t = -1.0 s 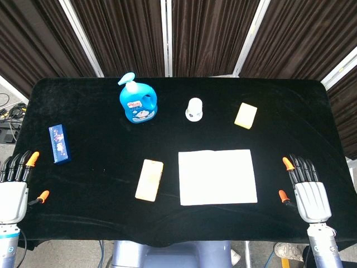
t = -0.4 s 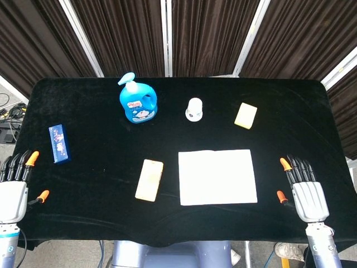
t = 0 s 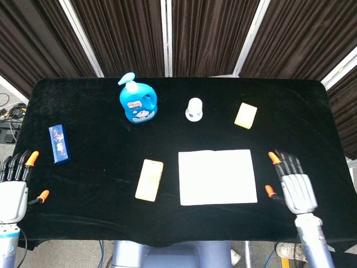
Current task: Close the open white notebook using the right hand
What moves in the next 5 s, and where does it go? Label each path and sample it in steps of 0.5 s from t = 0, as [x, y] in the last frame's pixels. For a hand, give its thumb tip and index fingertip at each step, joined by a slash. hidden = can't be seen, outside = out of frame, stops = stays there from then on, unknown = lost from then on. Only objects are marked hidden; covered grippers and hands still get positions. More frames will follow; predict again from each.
white notebook: [216, 177] [216, 177] [216, 177] [216, 177] [216, 177] [217, 176] [219, 173] [221, 169] [226, 165] [236, 165] [238, 169]
left hand: [47, 192]/[37, 152] [48, 191]/[38, 152] [50, 191]/[40, 152] [46, 191]/[36, 152] [39, 191]/[27, 152] [38, 190]/[25, 151] [38, 190]/[25, 151] [39, 190]/[24, 151] [39, 190]/[24, 151] [40, 190]/[25, 151] [44, 189]/[30, 150]
right hand: [267, 186]/[269, 153] [229, 198]/[224, 165] [211, 207]/[207, 174] [202, 207]/[197, 175] [198, 206]/[194, 174] [199, 205]/[196, 174] [202, 199]/[201, 168] [205, 192]/[208, 163] [212, 184]/[219, 157] [228, 175]/[240, 151] [255, 173]/[266, 145]

